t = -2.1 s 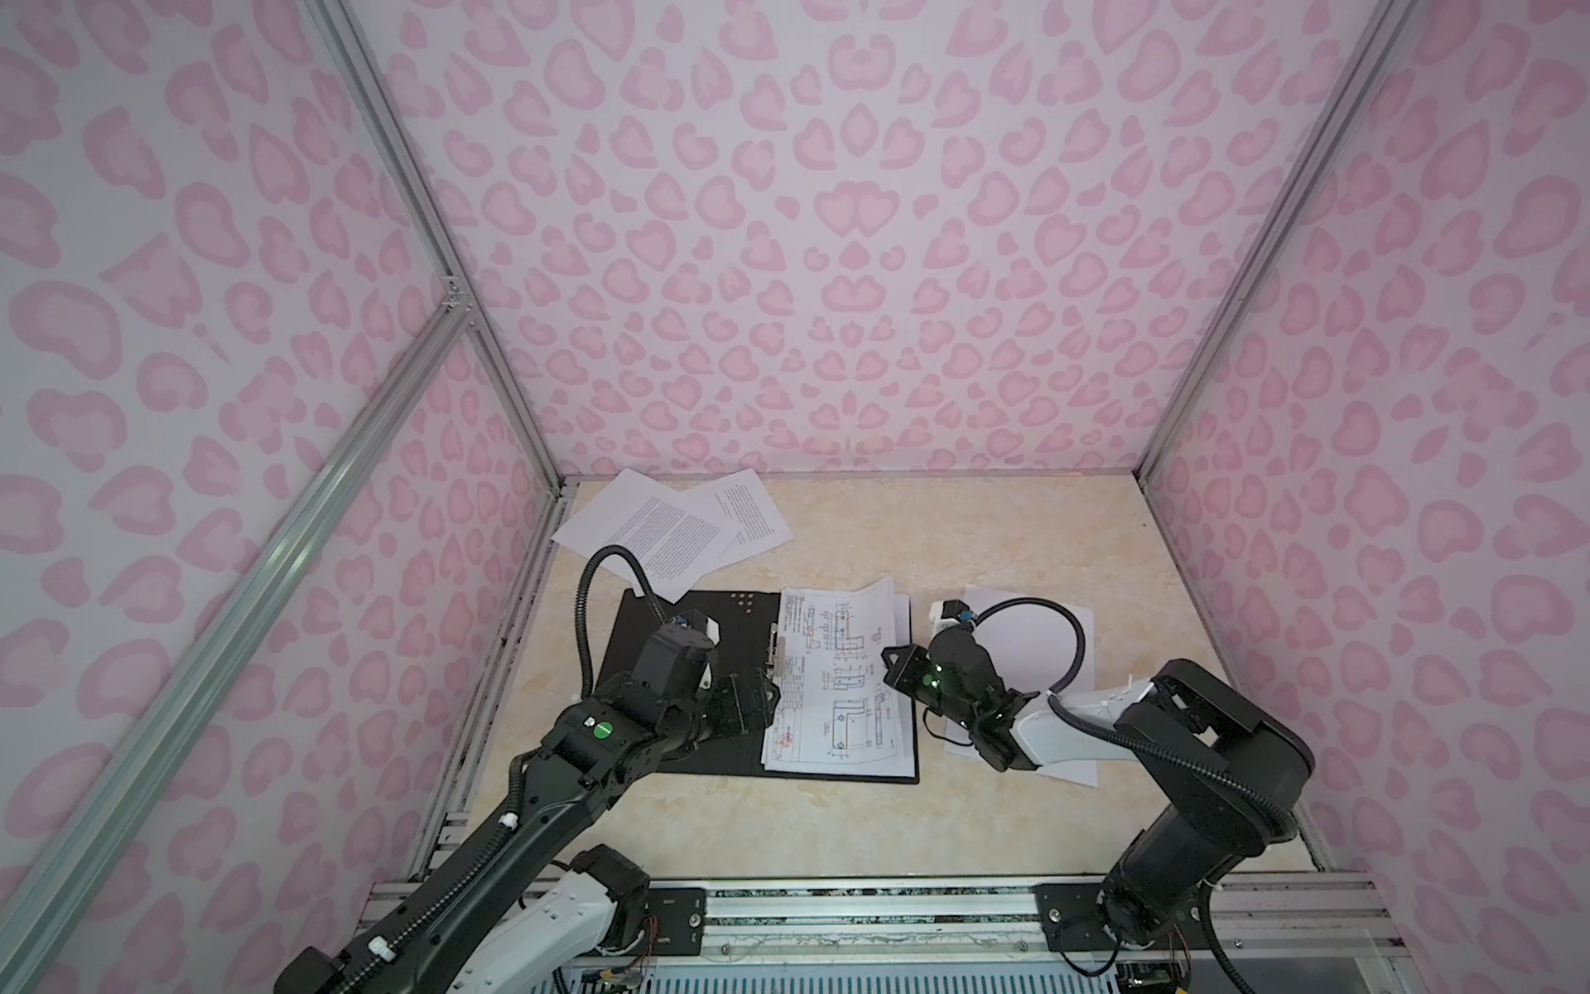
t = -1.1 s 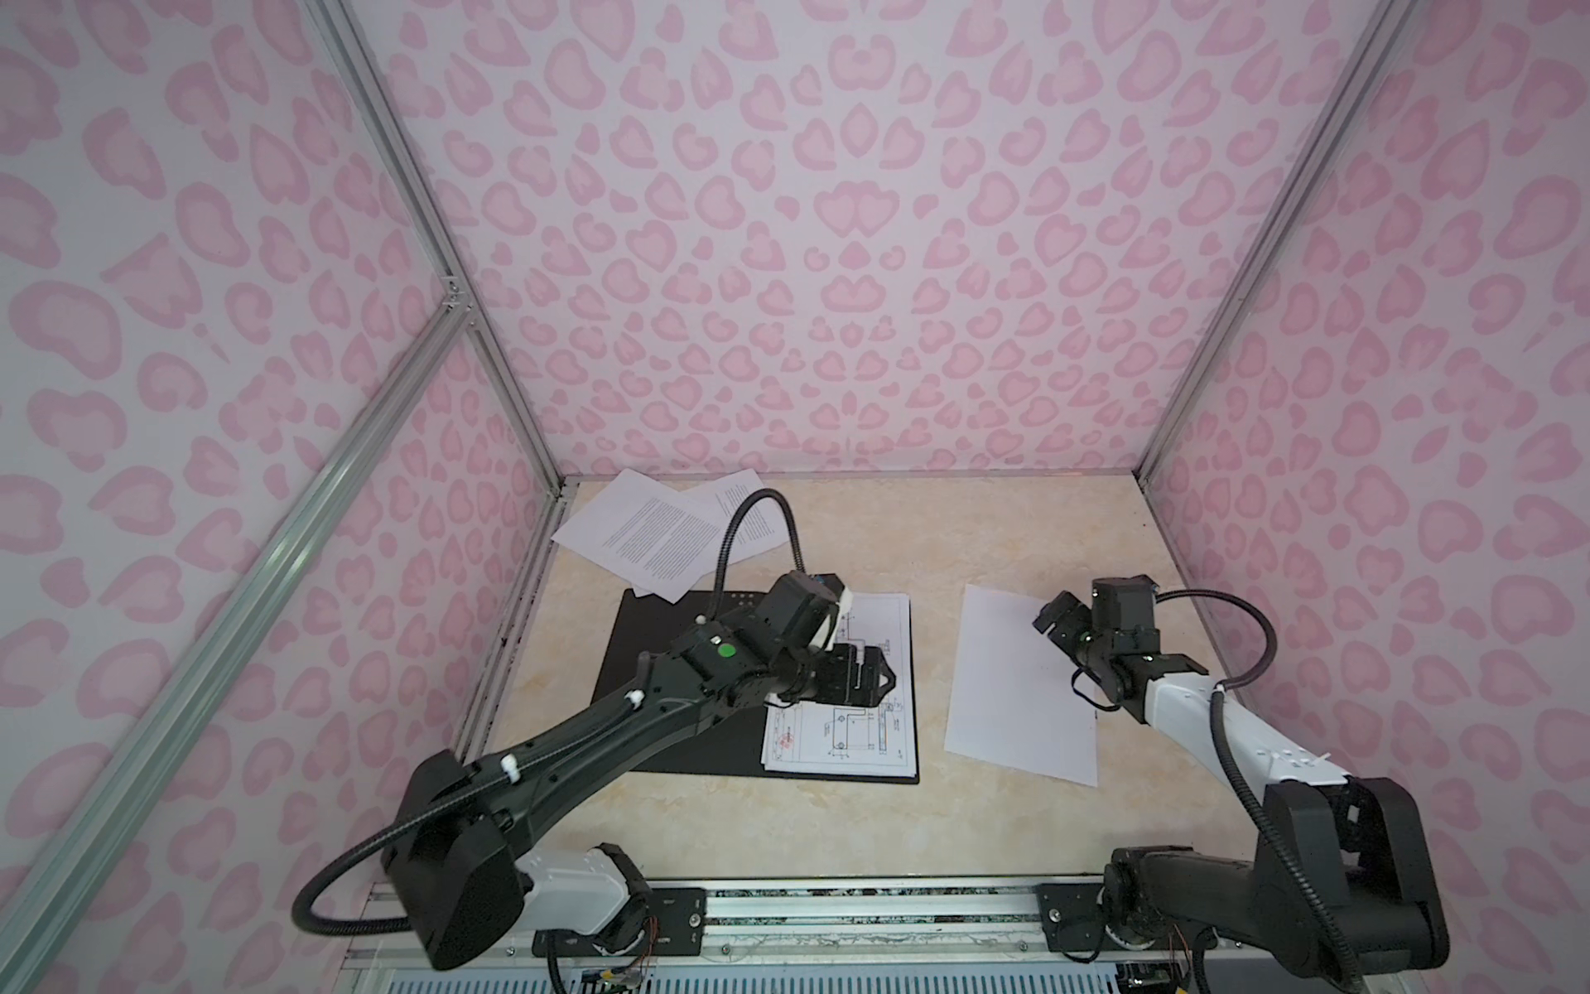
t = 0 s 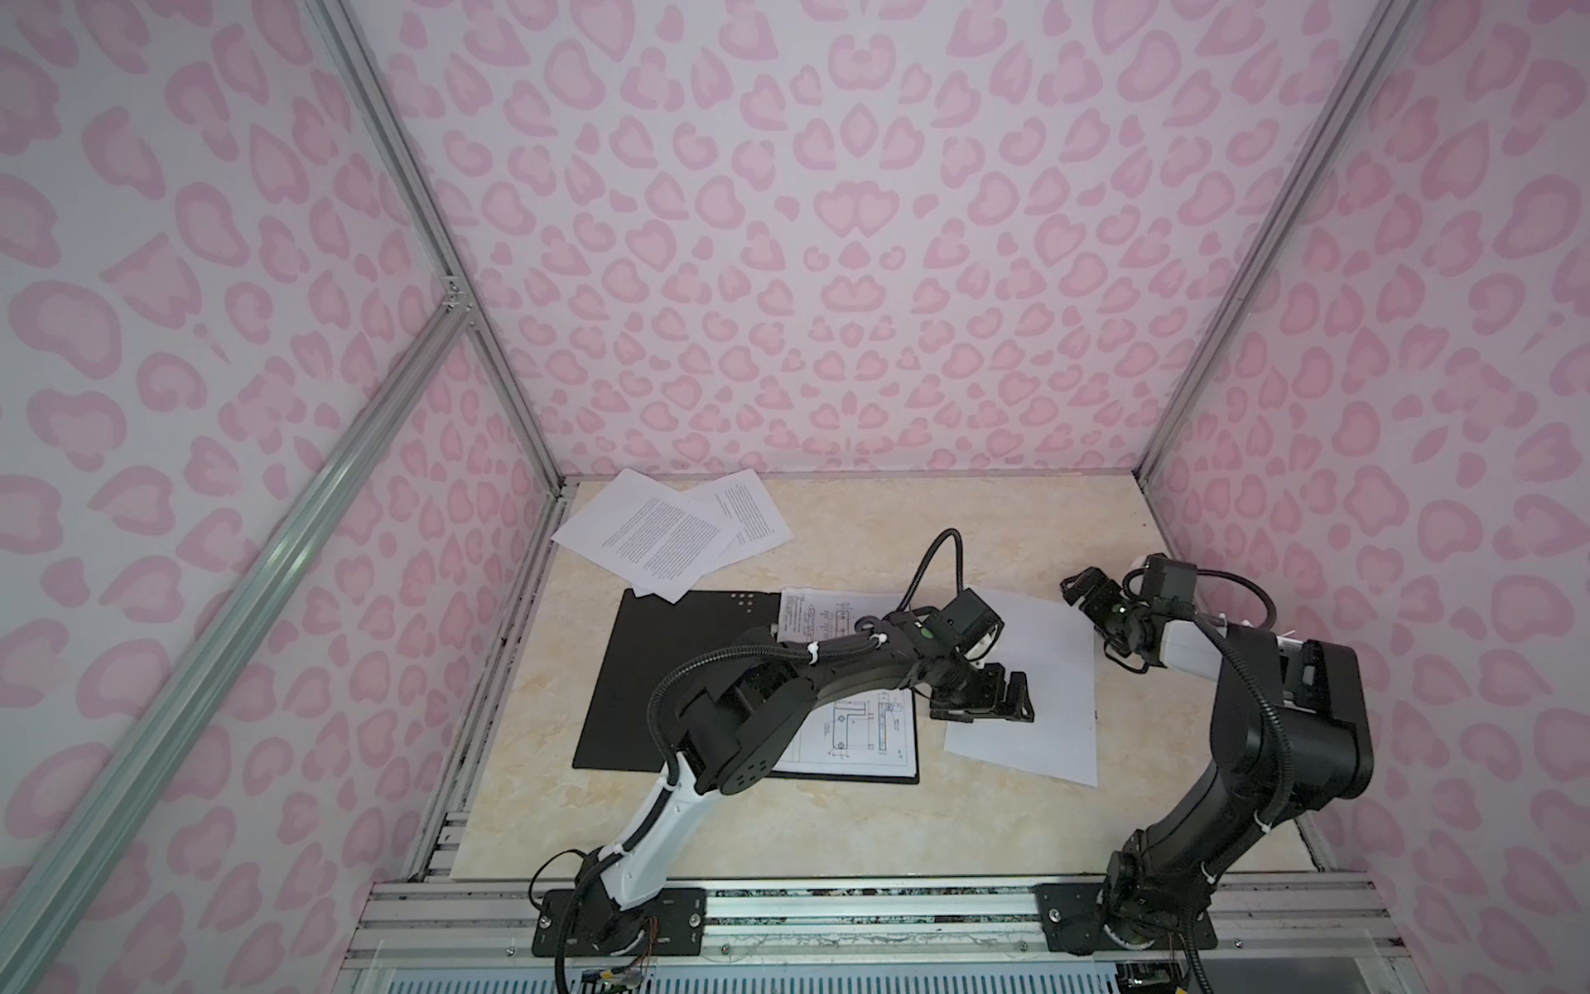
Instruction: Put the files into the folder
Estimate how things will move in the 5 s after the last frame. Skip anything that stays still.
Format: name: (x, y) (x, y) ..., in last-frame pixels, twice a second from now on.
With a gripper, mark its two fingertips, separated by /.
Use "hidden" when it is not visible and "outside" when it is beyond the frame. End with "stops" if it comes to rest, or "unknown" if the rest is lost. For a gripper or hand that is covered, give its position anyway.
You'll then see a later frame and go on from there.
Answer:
blank white sheet: (1024, 683) (1016, 676) (1016, 676) (1014, 668) (1023, 664) (1032, 649) (1000, 598) (910, 594) (874, 631) (855, 673) (848, 675)
robot's left gripper: (973, 717)/(1030, 717) (958, 708)/(1013, 703) (958, 709)/(1012, 703) (958, 708)/(1012, 701) (957, 693)/(1012, 688) (1021, 641)/(1077, 645) (854, 654)/(910, 672) (709, 682)/(772, 680) (709, 692)/(772, 683) stops
robot's right gripper: (1063, 584)/(1098, 621) (1045, 603)/(1080, 639) (1037, 634)/(1068, 674) (1051, 641)/(1064, 660) (1062, 651)/(1063, 651) (1075, 613)/(1076, 614) (1008, 561)/(1010, 562) (924, 552)/(925, 552) (921, 625)/(922, 626) (900, 642)/(901, 642) (886, 645)/(888, 646)

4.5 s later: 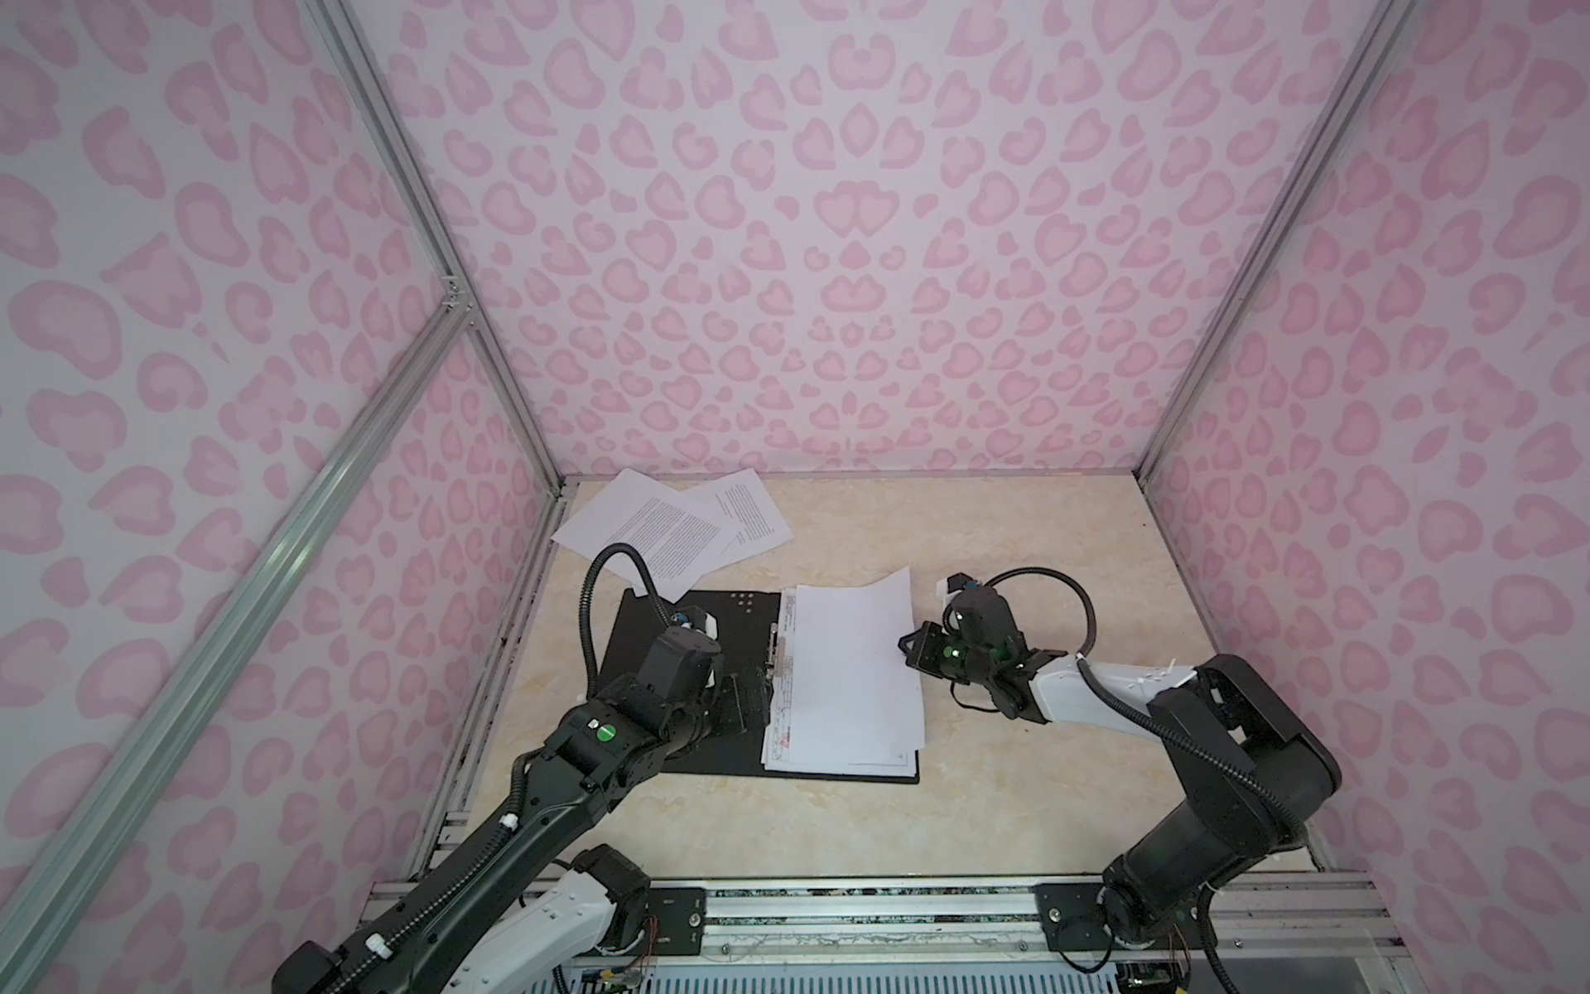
printed text sheet: (646, 534) (646, 534) (646, 534) (646, 534) (646, 534) (646, 534) (647, 534) (686, 537) (772, 545) (823, 553) (841, 559)
printed text sheet: (711, 524) (711, 524) (711, 524) (711, 524) (711, 524) (711, 524) (711, 524) (746, 520) (813, 523) (851, 531) (866, 537)
robot's left gripper: (709, 696)/(771, 685) (711, 703)/(772, 691) (712, 704)/(772, 692) (713, 701)/(774, 687) (695, 665)/(751, 635) (663, 574)/(706, 538) (673, 537)/(711, 506) (716, 533)/(753, 505) (819, 537)/(858, 517) (882, 551)/(920, 534) (917, 563)/(954, 542)
robot's right gripper: (900, 642)/(901, 642) (886, 645)/(888, 646) (883, 651)/(885, 652) (879, 652)/(884, 654) (887, 628)/(929, 652) (909, 615)/(954, 637) (910, 619)/(954, 637) (915, 621)/(957, 641) (943, 629)/(983, 652) (976, 628)/(1016, 654) (978, 614)/(1016, 640)

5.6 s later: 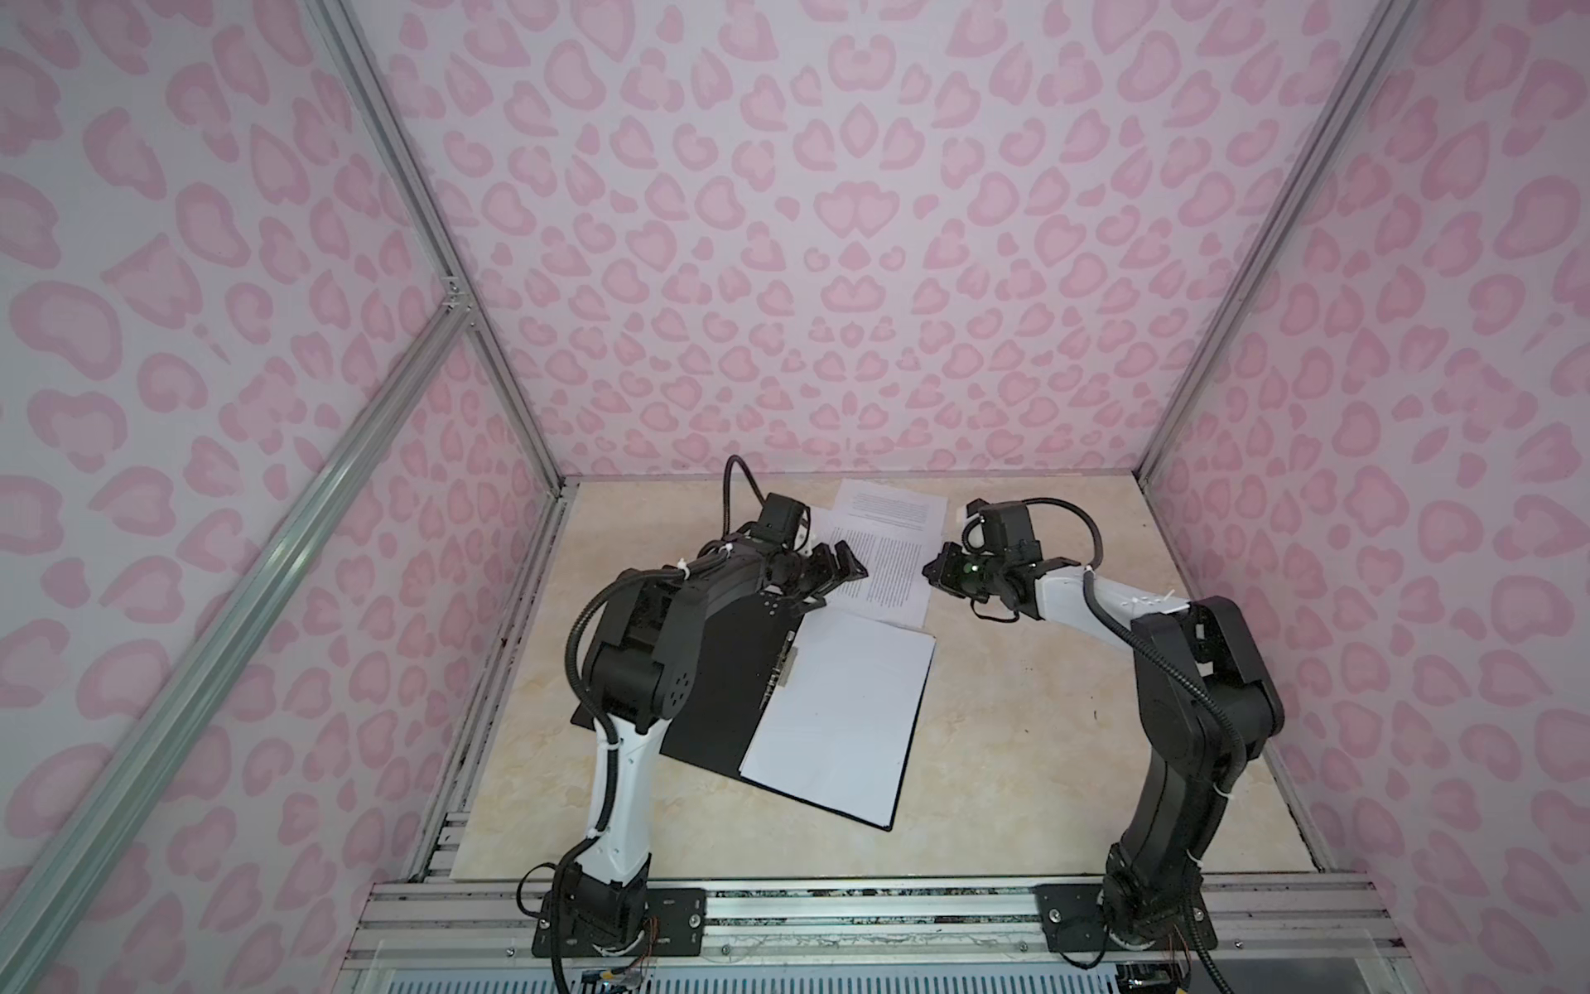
blank white sheet: (840, 713) (840, 715) (840, 716) (840, 716) (840, 716) (840, 716) (840, 716) (822, 691) (825, 673) stops
printed text sheet: (862, 567) (854, 562) (852, 564) (922, 579) (969, 599) stops
printed text sheet: (885, 544) (882, 544) (882, 544) (944, 562) (1004, 579) stops
robot's left gripper: (832, 598)/(871, 571) (782, 568)/(823, 543) (744, 647)/(786, 612) (739, 653)/(771, 609) (707, 643)/(727, 595) (699, 643)/(722, 596) (699, 657)/(727, 611) (688, 654)/(714, 607) (686, 666)/(713, 619) stops
robot's right gripper: (924, 568)/(926, 569) (896, 573)/(897, 573) (912, 581)/(913, 582) (987, 594)/(988, 595) (1039, 642)/(1040, 643) (946, 625)/(979, 639) (893, 657)/(935, 671) (858, 612)/(896, 630) (870, 593)/(912, 611) (847, 681)/(899, 694) (836, 694)/(891, 706)

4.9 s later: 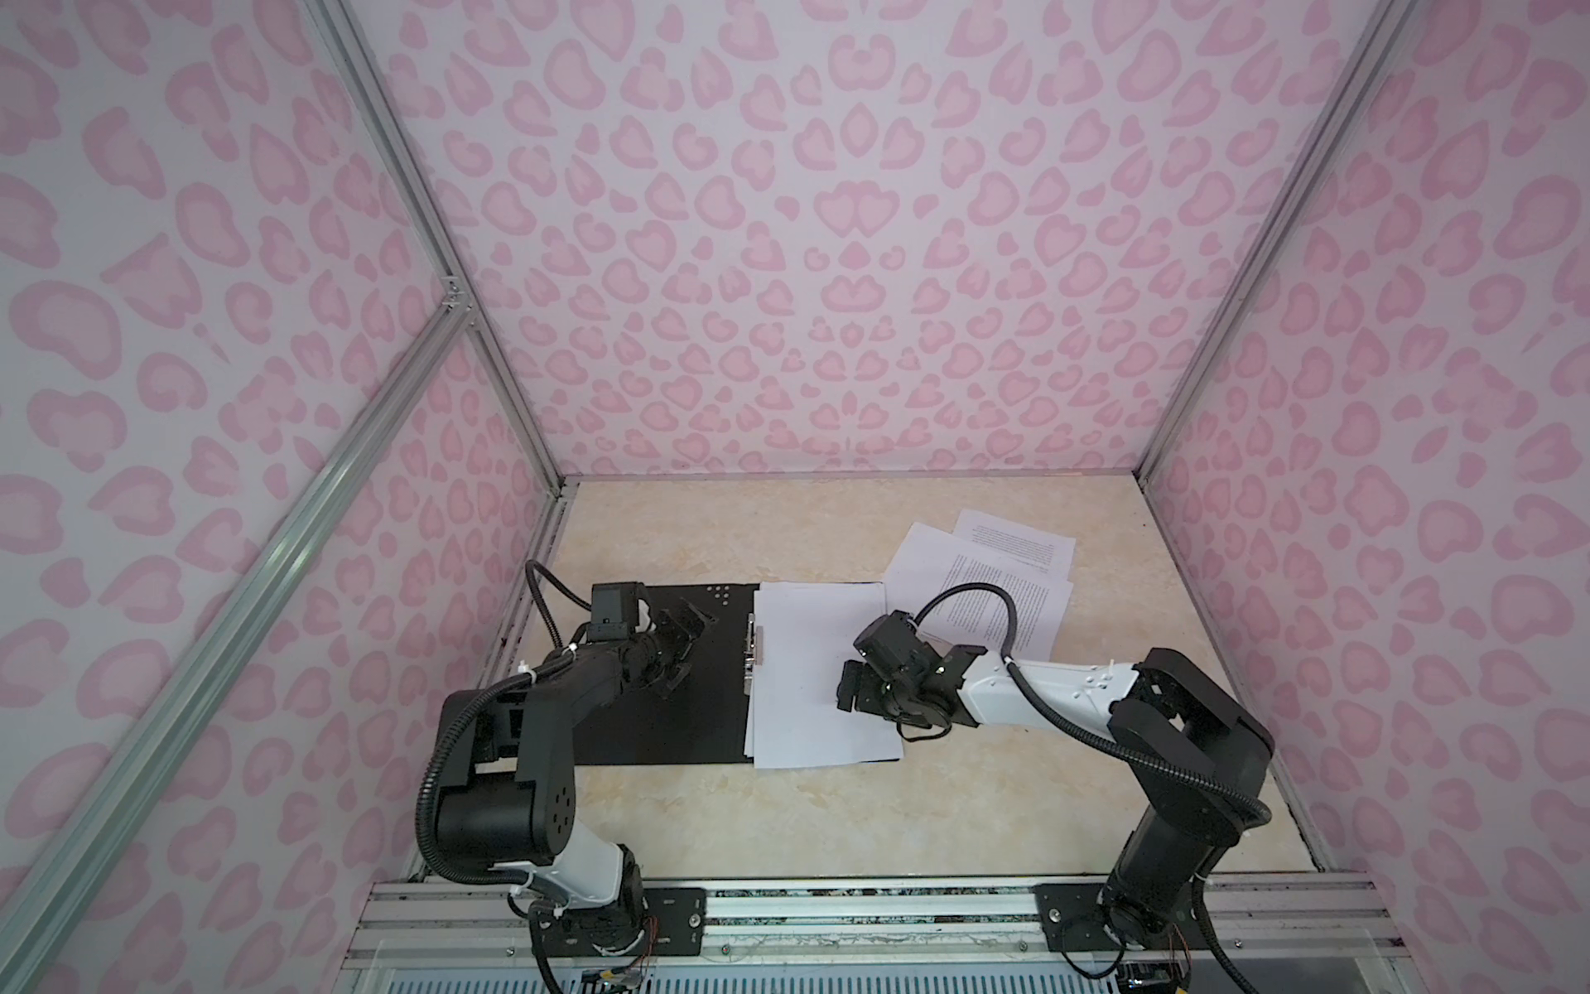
printed text sheet: (971, 599) (971, 599) (971, 599) (971, 599) (971, 599) (974, 601) (1009, 646) stops
printed text sheet: (1006, 579) (1006, 579) (1006, 579) (1006, 579) (1006, 579) (1006, 586) (1024, 639) stops
robot's left gripper: (689, 669)/(717, 623) (690, 668)/(717, 622) (692, 669)/(719, 622) (693, 665)/(719, 619) (726, 618)/(764, 582) (829, 634)/(877, 615) (905, 638)/(955, 623) (965, 632)/(1016, 617) (961, 643)/(1011, 629) stops
robot's right gripper: (837, 691)/(891, 704) (839, 688)/(897, 700) (834, 693)/(892, 704) (844, 689)/(902, 703) (974, 618)/(1027, 644) (989, 645)/(1040, 669) (1016, 670)/(1065, 708) (1062, 599)/(1108, 636) (1072, 601)/(1114, 638) (1063, 613)/(1099, 654) (1047, 605)/(1079, 647)

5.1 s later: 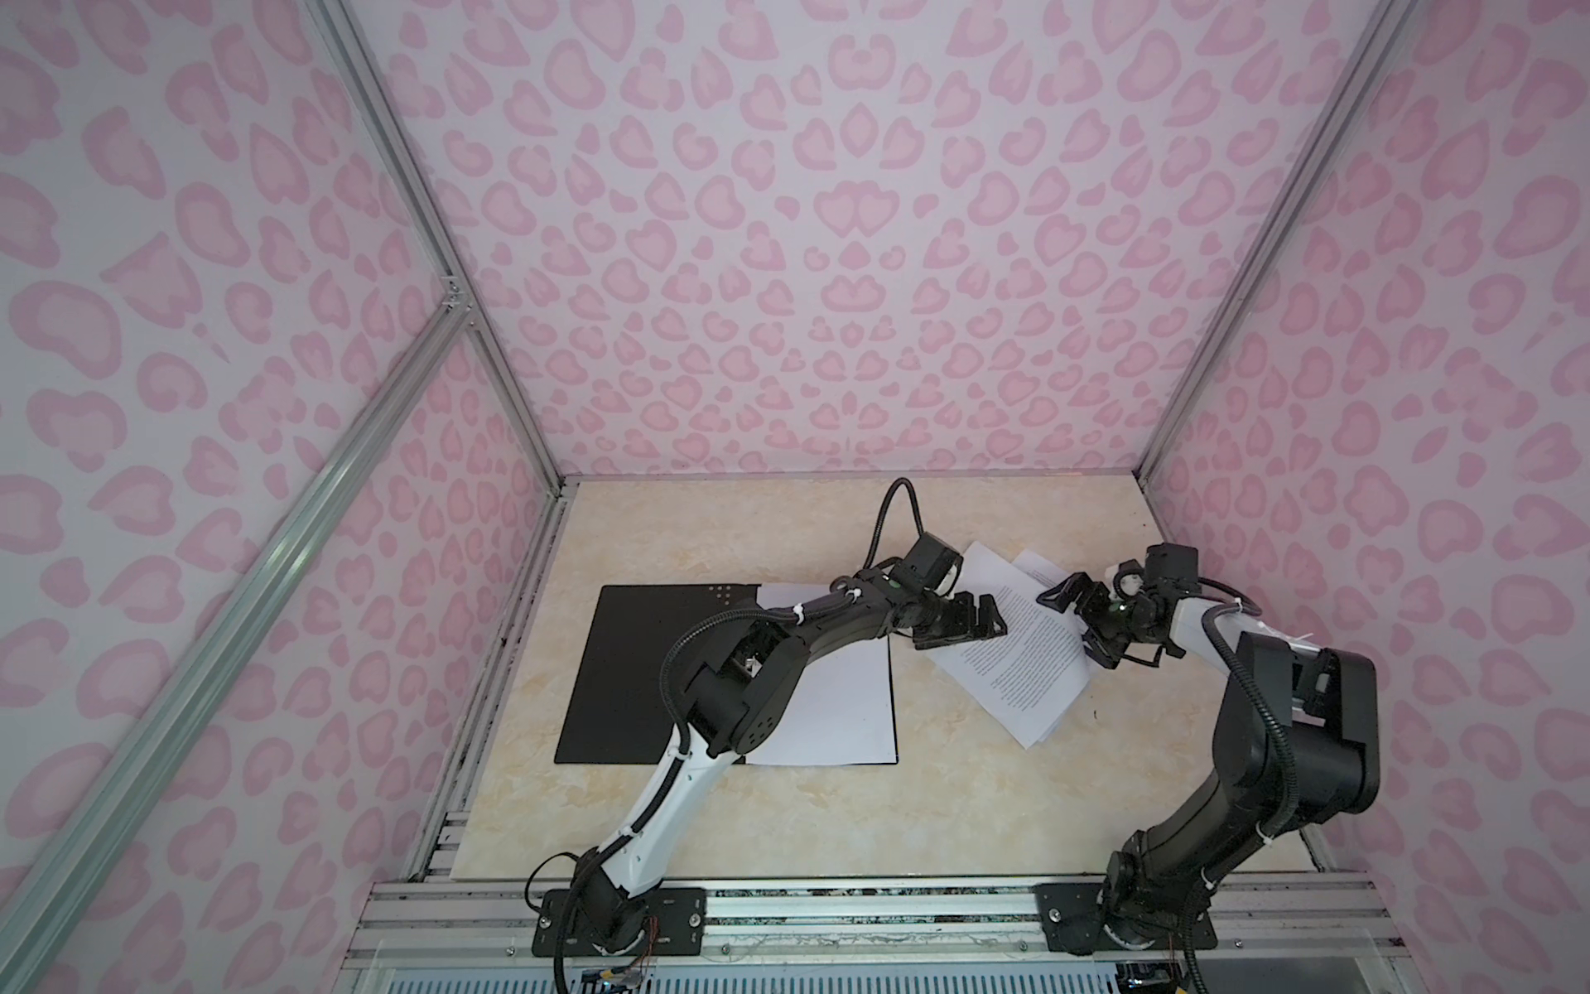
printed text sheet: (1014, 644) (1019, 641) (1019, 644) (1019, 644) (1019, 644) (1015, 643) (1016, 630) (1033, 603) (1027, 593) (964, 572) (872, 589)
robot's left gripper: (953, 642)/(1002, 633) (952, 642)/(1000, 637) (951, 643)/(998, 638) (951, 643)/(996, 637) (951, 642)/(996, 637) (951, 641)/(996, 635) (955, 632)/(1002, 624) (985, 628)/(1032, 621) (987, 626)/(1033, 627) (810, 613)/(860, 628) (682, 656)/(750, 658)
robot's right gripper: (1040, 599)/(1071, 639) (1006, 582)/(1039, 613) (999, 574)/(1037, 601) (1006, 591)/(1038, 610) (1023, 598)/(1037, 606) (1027, 603)/(1030, 604) (1035, 582)/(1037, 582) (1059, 555)/(1061, 556) (1050, 547)/(1052, 547) (955, 540)/(957, 540) (913, 562)/(915, 563)

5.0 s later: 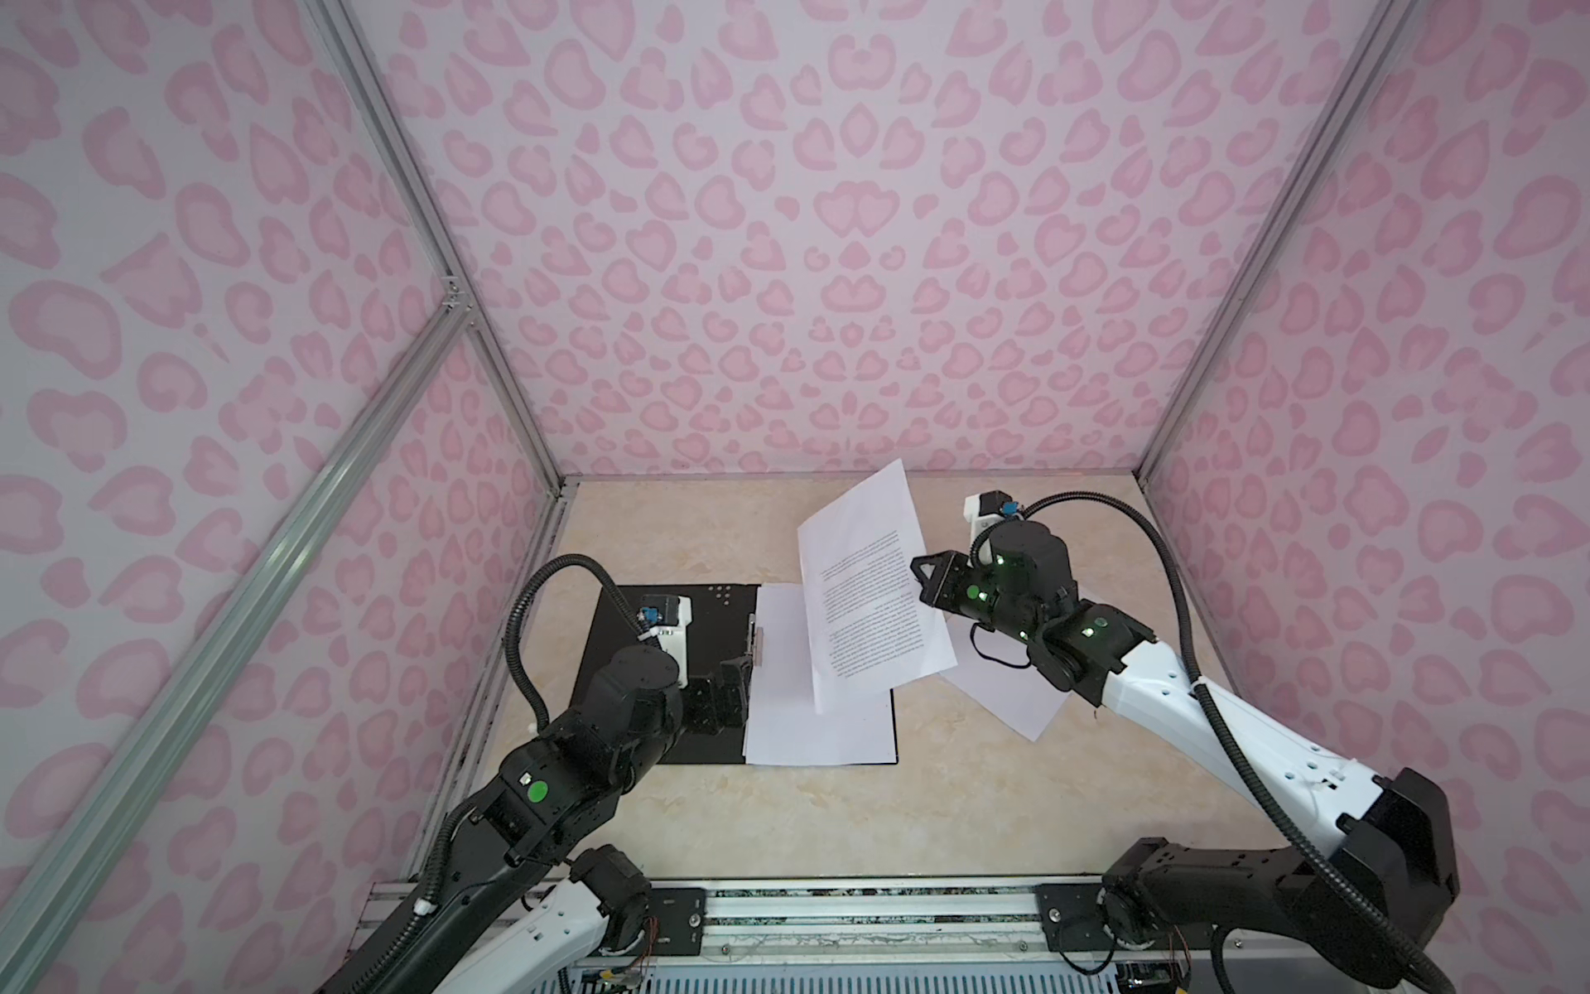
printed text sheet: (872, 589) (860, 671) (832, 668) (817, 671) stops
robot's left gripper: (682, 656)/(750, 658) (679, 668)/(748, 671) (690, 682)/(757, 689) (692, 684)/(759, 693) (691, 684)/(758, 692) (690, 684)/(757, 692) (712, 689)/(777, 699) (761, 679)/(821, 687) (783, 676)/(843, 685) (940, 686)/(996, 708) (997, 717)/(1046, 735)
robot's right gripper: (913, 562)/(915, 563) (896, 645)/(898, 646) (880, 641)/(882, 642) (865, 646)/(867, 647) (859, 651)/(861, 652) (844, 641)/(884, 659) (930, 604)/(980, 630) (910, 631)/(961, 642) (918, 684)/(967, 694) (1050, 617)/(1092, 659) (1070, 631)/(1109, 675)

